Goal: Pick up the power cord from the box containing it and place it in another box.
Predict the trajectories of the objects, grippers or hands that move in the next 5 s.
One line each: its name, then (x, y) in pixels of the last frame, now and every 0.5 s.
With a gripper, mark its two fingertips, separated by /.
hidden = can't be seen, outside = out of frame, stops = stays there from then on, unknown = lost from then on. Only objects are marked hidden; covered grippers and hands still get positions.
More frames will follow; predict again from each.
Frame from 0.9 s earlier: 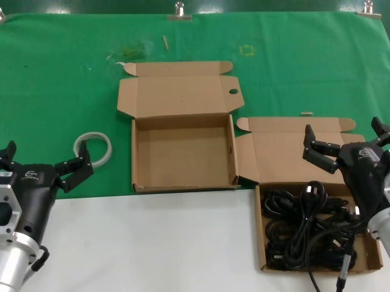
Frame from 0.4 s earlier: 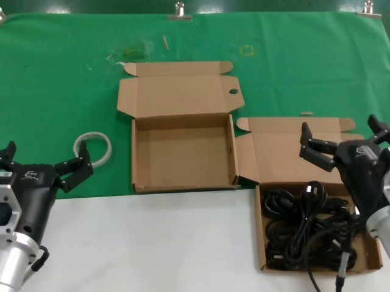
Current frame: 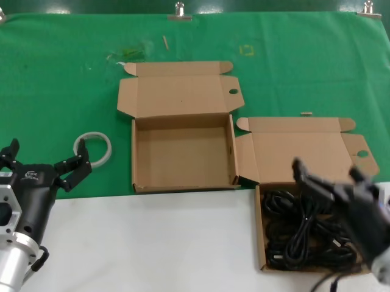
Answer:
bundled black power cord: (304, 224) (304, 224) (303, 224) (300, 224) (297, 223) (297, 206) (235, 144) (196, 142) (200, 156) stops
robot's left gripper: (21, 134)/(85, 137) (28, 131)/(80, 134) (44, 128)/(68, 129) (53, 127)/(60, 127) (54, 127)/(58, 127) (54, 127)/(58, 127) (54, 127)/(58, 127) (54, 127)/(58, 127) (54, 127)/(58, 127) (54, 127)/(59, 127) (50, 127)/(62, 128)
robot's right gripper: (296, 161)/(350, 167) (295, 203)/(340, 217) (280, 215)/(318, 227) (284, 221)/(304, 227) (294, 226)/(302, 229) (303, 206)/(306, 207) (242, 148)/(246, 148) (196, 143)/(199, 141) (199, 131)/(207, 125) (222, 86)/(250, 72) (225, 87)/(272, 67)

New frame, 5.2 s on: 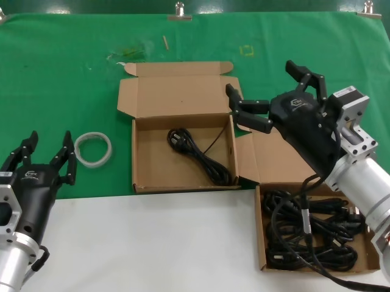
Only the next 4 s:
robot's left gripper: (45, 128)/(67, 129) (31, 131)/(78, 133) (22, 134)/(84, 136) (18, 135)/(87, 138) stops
robot's right gripper: (229, 88)/(283, 66) (247, 91)/(308, 72) (271, 100)/(333, 85) (297, 118)/(361, 108) (308, 128)/(372, 120) stops

